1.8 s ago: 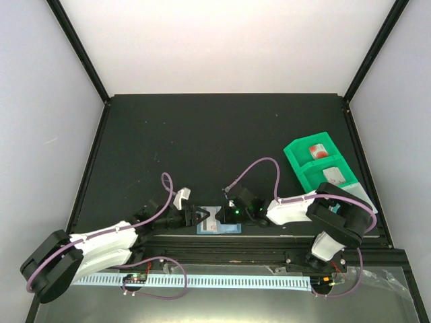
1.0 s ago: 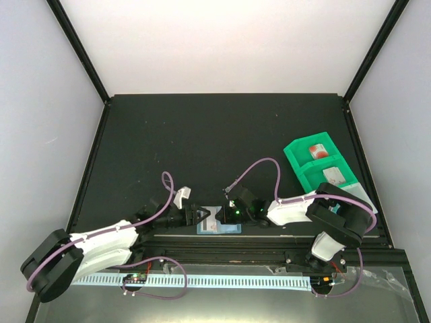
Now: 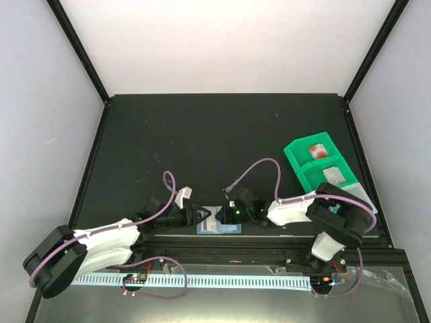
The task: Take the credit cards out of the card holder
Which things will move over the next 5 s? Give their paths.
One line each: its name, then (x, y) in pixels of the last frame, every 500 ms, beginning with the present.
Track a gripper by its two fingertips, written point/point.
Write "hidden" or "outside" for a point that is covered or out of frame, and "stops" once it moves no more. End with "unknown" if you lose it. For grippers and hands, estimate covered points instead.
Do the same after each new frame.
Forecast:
blue card holder: (219, 220) (219, 220) (219, 220) (221, 220) (226, 220) (230, 221) (230, 221) (227, 222) (223, 223) stops
white floral card: (209, 220) (211, 219) (213, 217) (216, 217) (222, 218) (229, 219) (234, 220) (232, 220) (228, 221) stops
white card with red circles: hidden hidden (208, 220) (210, 220) (216, 220) (219, 220) (219, 220) (217, 223) (213, 224) stops
robot's left gripper: (201, 216)/(211, 213) (206, 213)/(214, 211) (209, 211)/(216, 209) (210, 210)/(217, 208) (216, 213)/(224, 211) (228, 213)/(236, 211) (229, 214)/(236, 214) (213, 215)/(220, 214) (207, 216)/(215, 214) (216, 218)/(221, 216) (217, 217)/(221, 215)
robot's right gripper: (216, 217)/(216, 217) (216, 217)/(216, 217) (217, 216)/(217, 216) (219, 215)/(222, 215) (231, 213)/(235, 213) (242, 214)/(247, 214) (245, 211)/(251, 211) (243, 218)/(246, 218) (238, 217)/(239, 217) stops

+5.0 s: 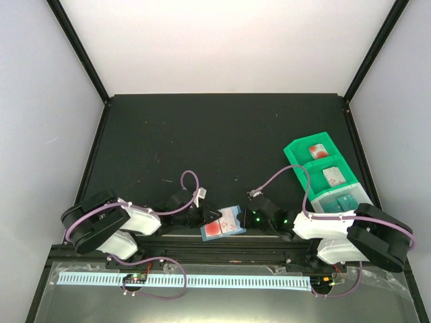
blue card holder: (223, 223) (222, 222) (222, 217) stops
white floral card: (228, 221) (227, 220) (222, 215) (217, 206) (215, 200) (215, 195) (218, 197) (218, 204) (217, 214) (217, 209) (215, 198)
white card with red circles: (212, 225) (212, 223) (212, 215) (213, 211) stops
robot's left gripper: (218, 217)/(221, 215) (220, 215)/(220, 215) (215, 209)/(215, 209) (210, 201)/(210, 201) (206, 193)/(206, 193) (206, 191)/(206, 191) (203, 194)/(206, 193) (201, 194)/(204, 200) (207, 208)/(207, 208) (206, 201)/(206, 201) (203, 193)/(203, 193)
robot's right gripper: (238, 217)/(238, 217) (238, 217)/(238, 217) (238, 215)/(239, 215) (234, 208)/(240, 209) (222, 200)/(234, 202) (217, 198)/(222, 201) (224, 200)/(224, 200) (224, 210)/(224, 210) (222, 220)/(222, 219) (224, 215)/(225, 214) (223, 205)/(224, 205)

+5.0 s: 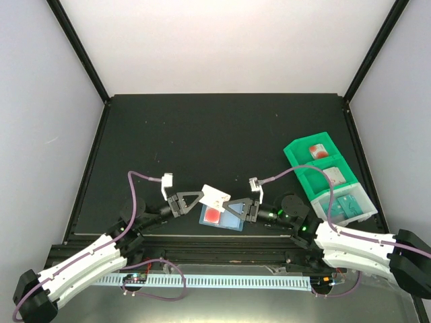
white floral card: (215, 198) (214, 196) (216, 197) (231, 194) (257, 182) (285, 175) (312, 177) (329, 177) (334, 177) stops
robot's left gripper: (202, 193)/(202, 193) (201, 191)/(201, 191) (200, 192)/(203, 191) (194, 189)/(204, 190) (185, 186)/(201, 191) (182, 188)/(200, 194) (186, 189)/(203, 197) (193, 191)/(209, 202) stops
robot's right gripper: (223, 204)/(224, 205) (222, 203)/(222, 203) (225, 204)/(225, 204) (239, 204)/(239, 204) (261, 188)/(261, 188) (287, 180)/(287, 180) (313, 181)/(313, 181) (329, 180)/(329, 180) (340, 177)/(340, 177) (338, 175)/(338, 175) (338, 174)/(338, 175)

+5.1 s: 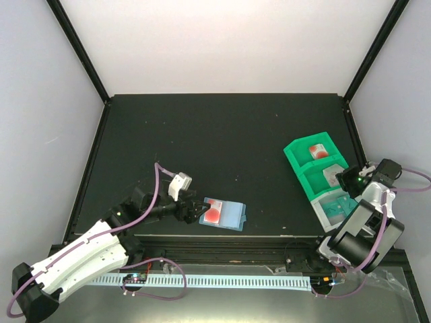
robot's left gripper: (195, 193)/(209, 205) (194, 192)/(209, 204) (194, 191)/(209, 204) (194, 191)/(208, 203) (192, 200)/(205, 206) (191, 208)/(203, 210) (198, 214)/(208, 215) (206, 221)/(213, 220) (206, 216)/(210, 215) (209, 217)/(209, 217) (210, 219)/(210, 219)
robot's right gripper: (337, 175)/(338, 175) (340, 176)/(341, 178) (345, 174)/(347, 178) (343, 168)/(345, 173) (317, 166)/(320, 170) (275, 182)/(278, 184) (258, 198)/(261, 199) (249, 203)/(253, 203) (231, 208)/(235, 208) (224, 214)/(228, 214) (223, 215)/(227, 215)

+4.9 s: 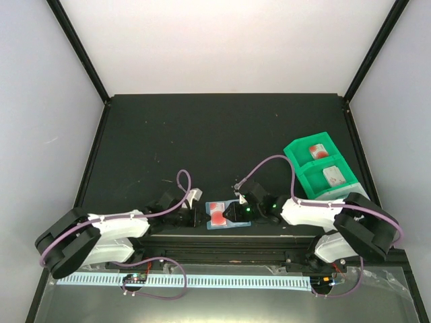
white card with red circles: (218, 214) (218, 214) (218, 213) (218, 213) (219, 213) (221, 212) (223, 212) (224, 212) (223, 212) (226, 211) (233, 209)
robot's right gripper: (223, 215)/(227, 215) (223, 216)/(227, 216) (222, 216)/(226, 216) (222, 214)/(226, 214) (222, 213)/(226, 213) (227, 212)/(227, 212) (232, 211)/(232, 211) (229, 211)/(233, 211) (229, 211)/(230, 211) (233, 210)/(233, 210) (240, 208)/(240, 208)

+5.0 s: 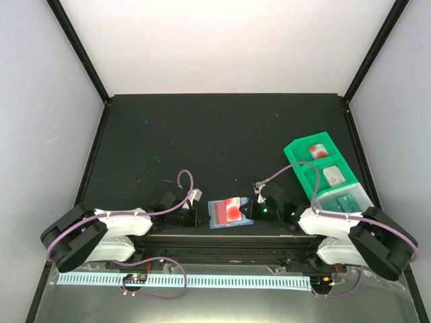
white card with red circles: (233, 209) (237, 207) (232, 215) (227, 220) (225, 223) (223, 213) (219, 197) (214, 188) stops
robot's left gripper: (208, 218)/(210, 218) (208, 207)/(215, 208) (209, 200)/(215, 205) (212, 207)/(216, 213) (215, 214)/(215, 215) (215, 211)/(215, 211) (206, 192)/(206, 192) (201, 187)/(201, 186) stops
robot's right gripper: (240, 209)/(240, 209) (243, 207)/(243, 207) (239, 213)/(239, 213) (233, 218)/(233, 218) (233, 220)/(233, 220) (235, 218)/(235, 217) (237, 204)/(237, 204) (229, 192)/(229, 193) (226, 193)/(227, 193) stops

